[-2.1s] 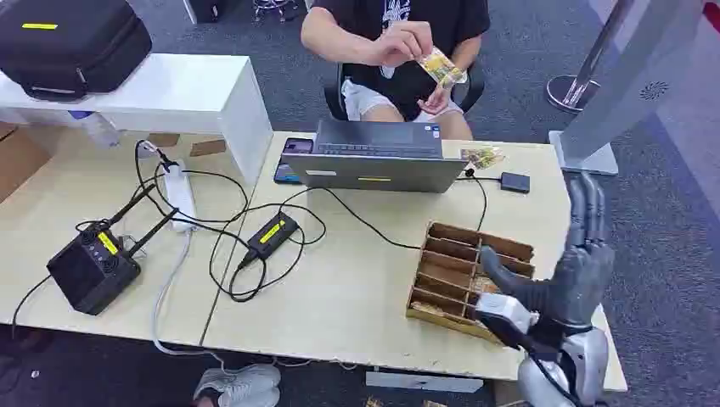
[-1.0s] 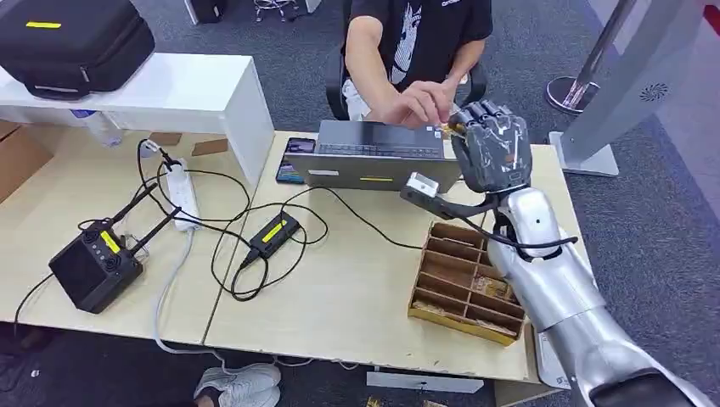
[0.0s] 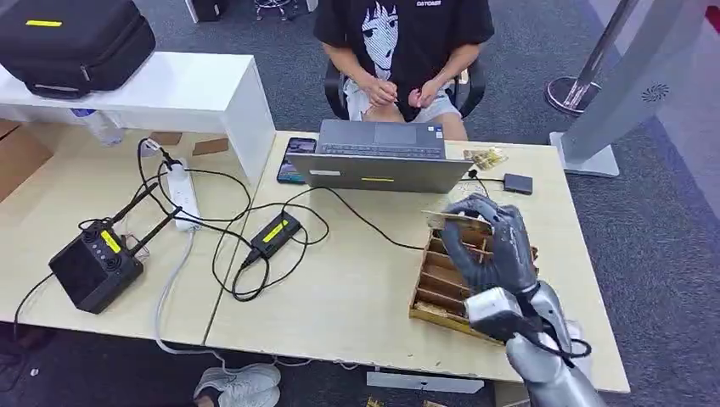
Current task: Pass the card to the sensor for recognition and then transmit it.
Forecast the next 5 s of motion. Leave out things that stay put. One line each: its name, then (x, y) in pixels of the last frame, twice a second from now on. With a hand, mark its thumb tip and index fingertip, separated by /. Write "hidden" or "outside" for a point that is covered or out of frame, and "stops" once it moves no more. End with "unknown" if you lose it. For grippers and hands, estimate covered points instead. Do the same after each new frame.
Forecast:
yellow picture card: (457, 219) (569, 301) (640, 317) (608, 313) (549, 289) (554, 292) (569, 306) (584, 319) (583, 321) (574, 321) (543, 267)
robot hand: (449, 226)/(448, 209) (559, 300)/(559, 287) (628, 316)/(639, 304) (595, 313)/(608, 303) (537, 289)/(544, 276) (542, 293)/(548, 281) (559, 307)/(565, 295) (576, 321)/(582, 309) (574, 323)/(581, 311) (567, 324)/(572, 310) (534, 271)/(543, 257)
human hand on the left: (390, 96)/(394, 101) (398, 78)/(397, 87) (394, 82)/(391, 91) (390, 82)/(385, 92) (388, 83)/(383, 93) (384, 84)/(379, 93) (377, 82)/(373, 93) (369, 81)/(368, 93) (302, 127)/(294, 144) (290, 134)/(288, 145) (321, 129)/(315, 146)
human hand on the right: (423, 99)/(412, 101) (403, 78)/(393, 92) (395, 102)/(398, 120) (391, 112)/(401, 131) (395, 113)/(404, 130) (402, 107)/(408, 123) (410, 96)/(414, 110) (418, 84)/(420, 98) (430, 93)/(431, 105) (433, 102)/(430, 113) (430, 105)/(428, 116)

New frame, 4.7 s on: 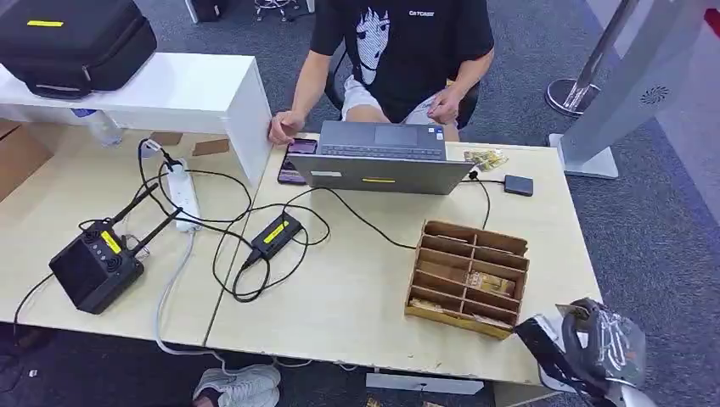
yellow picture card: (577, 311) (513, 228) (448, 145) (425, 127) (463, 127) (485, 157) (486, 159) (484, 158) stops
robot hand: (568, 316)/(575, 304) (505, 233)/(515, 216) (442, 149)/(456, 129) (419, 136)/(416, 114) (387, 176)/(417, 106) (450, 228)/(530, 146) (457, 295)/(531, 213) (515, 338)/(551, 267) (508, 362)/(524, 289) (490, 358)/(492, 289) (481, 350)/(478, 284)
human hand on the left: (291, 133)/(291, 143) (347, 126)/(336, 150) (402, 120)/(381, 156) (409, 113)/(415, 135) (452, 120)/(461, 133) (471, 144)/(475, 159) (473, 147)/(479, 162) (477, 146)/(479, 161) (478, 62)/(488, 73) (476, 34)/(489, 42) (475, 40)/(488, 46)
human hand on the right: (433, 103)/(430, 115) (427, 107)/(426, 117) (420, 110)/(422, 119) (425, 106)/(429, 117) (439, 107)/(444, 119) (489, 134)/(508, 148) (491, 146)/(506, 159) (488, 148)/(502, 159) (412, 98)/(413, 107) (385, 73)/(379, 81) (388, 72)/(383, 78)

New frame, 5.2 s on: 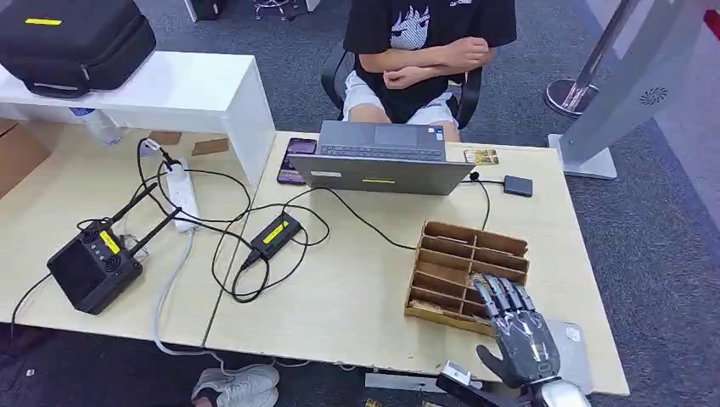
pale orange printed card: (428, 305) (428, 305) (428, 305) (428, 305) (428, 305) (428, 305) (428, 305) (428, 305) (428, 305) (435, 303) (437, 291)
robot hand: (479, 349)/(476, 282) (500, 329)/(498, 296) (518, 320)/(514, 305) (512, 308)/(506, 297) (481, 322)/(488, 269) (435, 334)/(430, 272) (423, 325)/(411, 265) (424, 323)/(412, 263) (429, 317)/(420, 285) (436, 310)/(431, 295) (436, 298)/(433, 285)
human hand on the left: (476, 42)/(488, 47) (474, 41)/(486, 46) (474, 40)/(485, 46) (474, 40)/(485, 46) (474, 40)/(485, 46) (473, 44)/(484, 50) (482, 52)/(493, 59) (489, 59)/(500, 66) stops
human hand on the right: (389, 72)/(385, 79) (387, 71)/(382, 76) (386, 71)/(380, 75) (385, 70)/(378, 74) (385, 69)/(379, 73) (383, 69)/(376, 73) (392, 73)/(383, 76) (400, 80)/(389, 80) (403, 84)/(391, 83) stops

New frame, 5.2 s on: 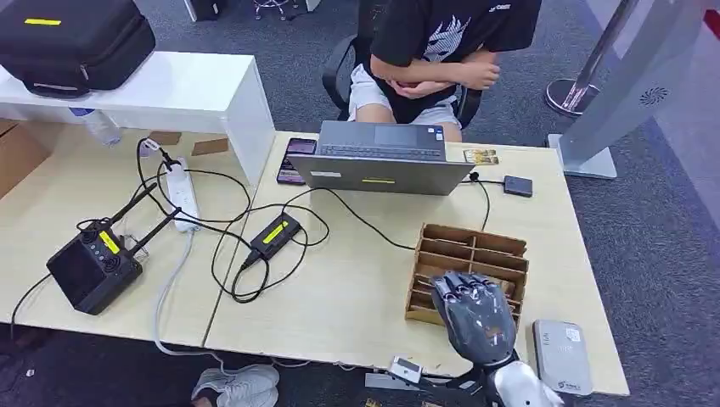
pale orange printed card: (438, 287) (434, 251) (437, 164) (434, 106) (476, 128) (486, 142) (485, 151) stops
robot hand: (436, 293)/(434, 281) (439, 258)/(438, 245) (442, 165)/(441, 148) (431, 110)/(429, 89) (414, 120)/(417, 73) (501, 172)/(509, 126) (615, 232)/(626, 194) (683, 268)/(696, 235) outside outside outside
human hand on the left: (489, 64)/(499, 71) (450, 110)/(434, 130) (430, 123)/(411, 166) (428, 97)/(423, 118) outside outside outside (449, 145)/(454, 157) (369, 139)/(369, 153) (288, 134)/(285, 150) (343, 109)/(339, 122)
human hand on the right: (403, 87)/(391, 84) outside outside outside outside outside outside (416, 89)/(416, 99) (408, 92)/(407, 105) (399, 96)/(397, 110) (403, 96)/(398, 108)

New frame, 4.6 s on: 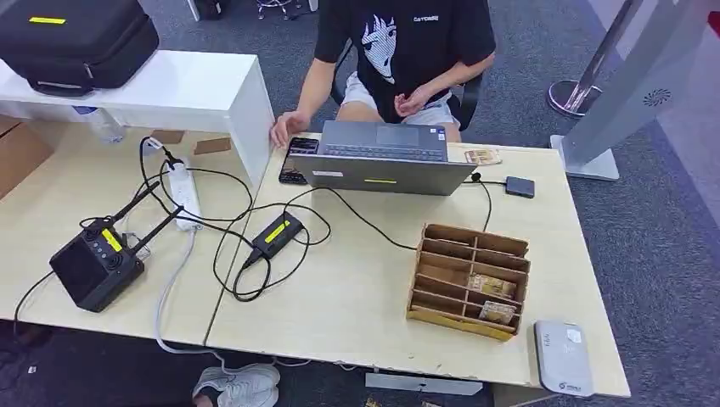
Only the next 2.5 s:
human hand on the left: (288, 133)/(282, 146) (357, 103)/(353, 116) (410, 79)/(407, 93) (400, 81)/(396, 94) (401, 82)/(396, 95) (398, 88)/(396, 99)
human hand on the right: (399, 97)/(398, 111) (404, 95)/(398, 108) (405, 94)/(395, 105) (394, 93)/(382, 106) stops

